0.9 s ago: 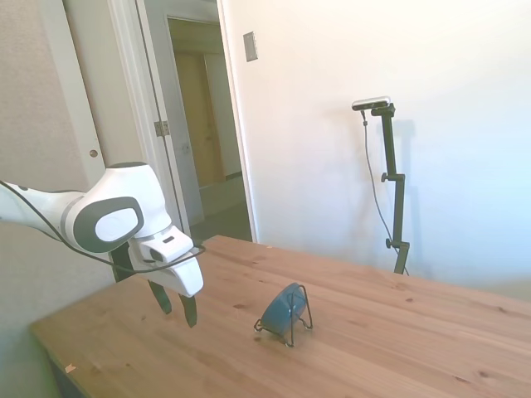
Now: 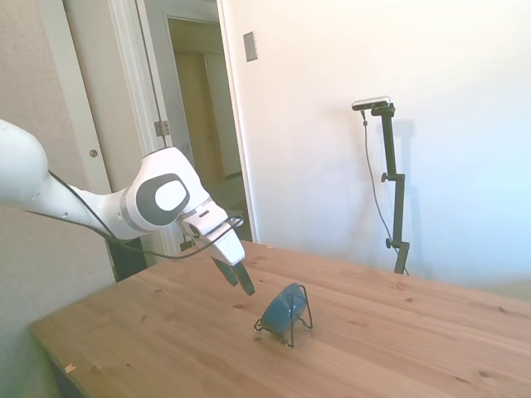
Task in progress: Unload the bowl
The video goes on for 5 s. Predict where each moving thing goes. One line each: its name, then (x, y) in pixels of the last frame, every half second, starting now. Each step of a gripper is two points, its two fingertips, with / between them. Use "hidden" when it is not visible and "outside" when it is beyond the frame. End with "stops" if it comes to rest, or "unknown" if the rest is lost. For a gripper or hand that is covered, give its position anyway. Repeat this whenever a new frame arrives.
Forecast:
blue bowl: (284, 309) (284, 309) (284, 309) (284, 309) (284, 309) (284, 309) (283, 307) (261, 281) (233, 270) (227, 277) (231, 280)
gripper: (251, 291)/(236, 282) (268, 293)/(257, 289) (280, 300)/(270, 295) (284, 303)/(274, 298) (282, 303)/(273, 300) (281, 307)/(277, 305) (280, 306)/(280, 305) (270, 283)/(270, 283) (240, 271)/(240, 271) (239, 282)/(239, 282) (245, 286)/(245, 286)

